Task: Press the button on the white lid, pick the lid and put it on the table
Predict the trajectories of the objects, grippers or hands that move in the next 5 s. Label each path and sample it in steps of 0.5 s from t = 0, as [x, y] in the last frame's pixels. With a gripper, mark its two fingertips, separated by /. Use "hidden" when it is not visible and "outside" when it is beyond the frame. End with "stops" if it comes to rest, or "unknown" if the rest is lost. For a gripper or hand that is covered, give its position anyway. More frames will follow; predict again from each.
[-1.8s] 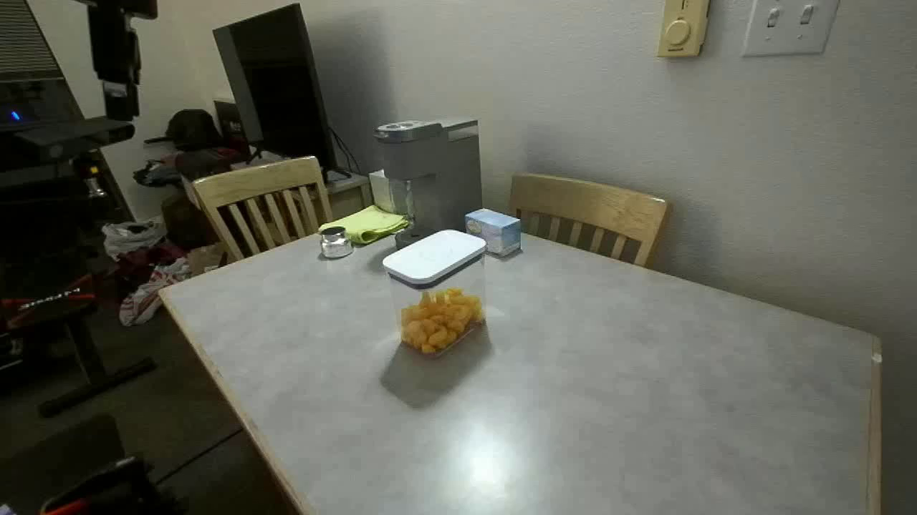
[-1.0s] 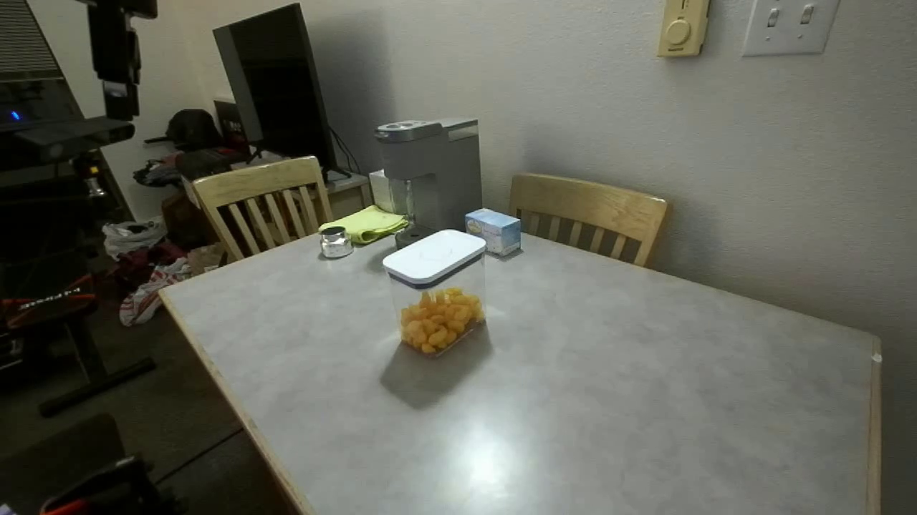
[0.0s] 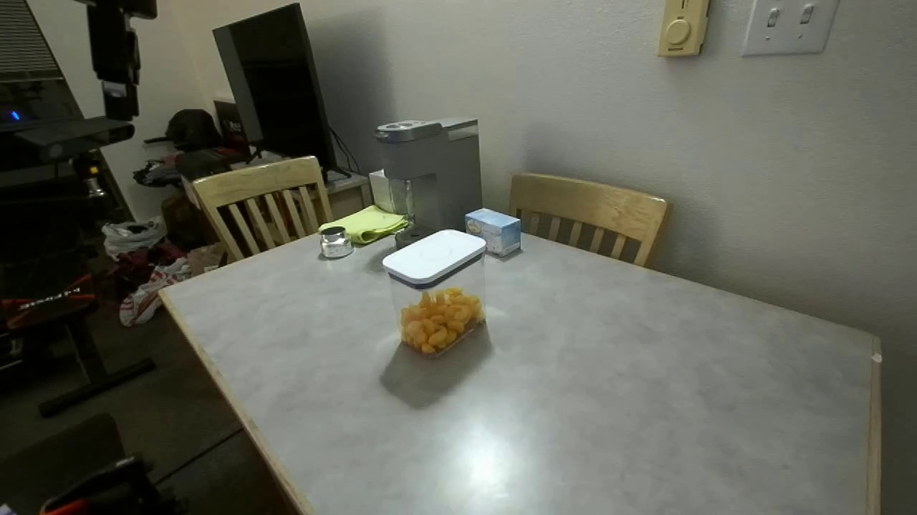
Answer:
gripper: [126, 116]/[131, 112] [126, 116]/[131, 112] [126, 116]/[131, 112] [126, 116]/[131, 112] [172, 110]/[171, 108] [247, 104]/[238, 107] [351, 97]/[326, 103] [414, 117]/[381, 120] [433, 135]/[409, 135] [425, 136]/[421, 136] [423, 133]/[423, 133]

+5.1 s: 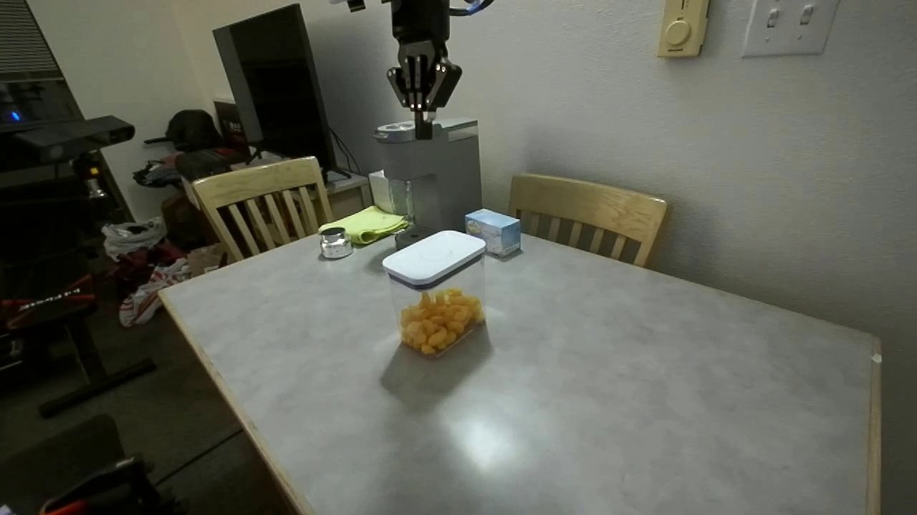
gripper: [427, 139]/[427, 139] [442, 187]/[441, 186] [434, 204]/[434, 204] [434, 205]/[434, 205] [435, 205]/[434, 205] [443, 210]/[443, 210] [439, 231]/[439, 231] [435, 248]/[435, 248] [434, 255]/[433, 254] stops

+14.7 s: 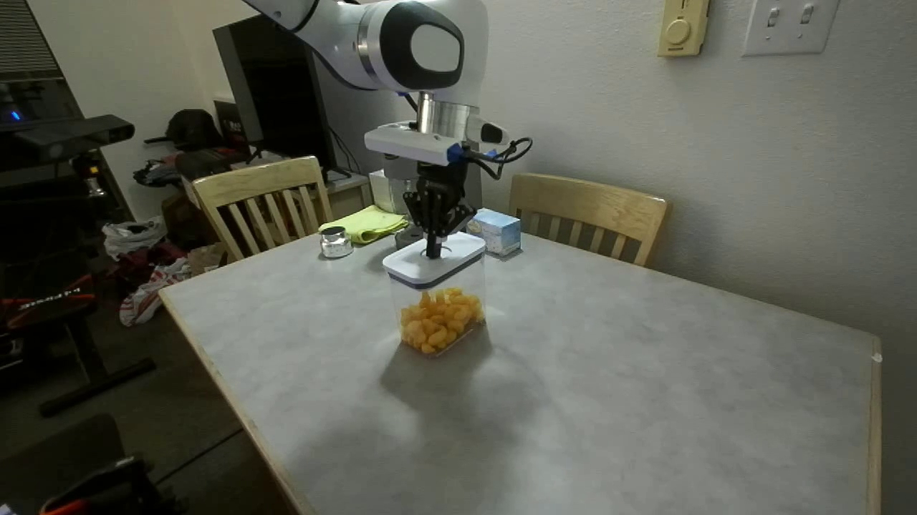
gripper: [434, 257]/[434, 257] [434, 257]/[434, 257] [434, 257]/[434, 257] [434, 257]/[434, 257] [434, 257]/[434, 257] [444, 246]/[437, 244] [450, 212]/[449, 212] [469, 186]/[444, 181] [479, 205]/[435, 195] [468, 232]/[426, 218] [459, 244]/[418, 227]

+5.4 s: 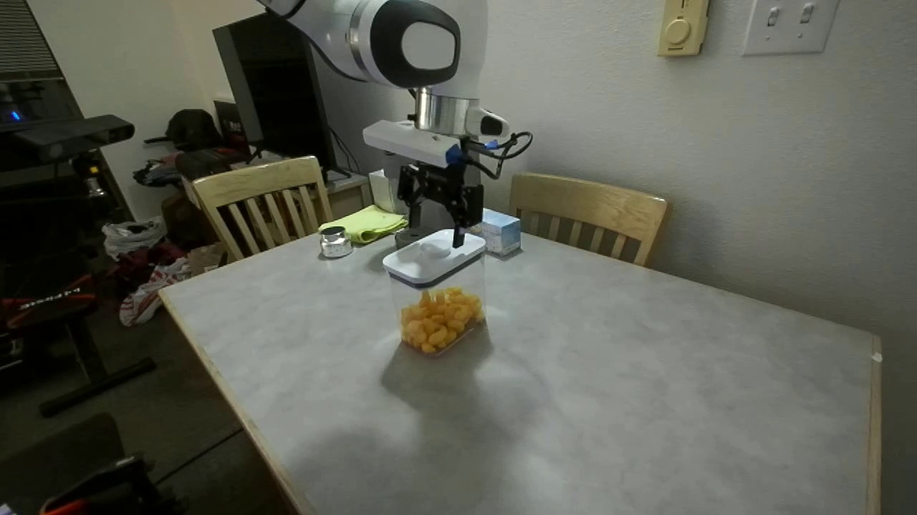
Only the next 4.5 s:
white lid with button: [434, 256] [435, 256] [433, 256] [425, 253] [419, 251] stops
clear container of orange snacks: [438, 300] [438, 300] [437, 299] [430, 296] [423, 293] stops
gripper: [457, 246]/[416, 230] [456, 255]/[417, 238] [450, 251]/[428, 242] [442, 245]/[437, 244] [447, 248]/[432, 242] [457, 239]/[420, 225] [449, 231]/[408, 217] [440, 246]/[399, 233] stops

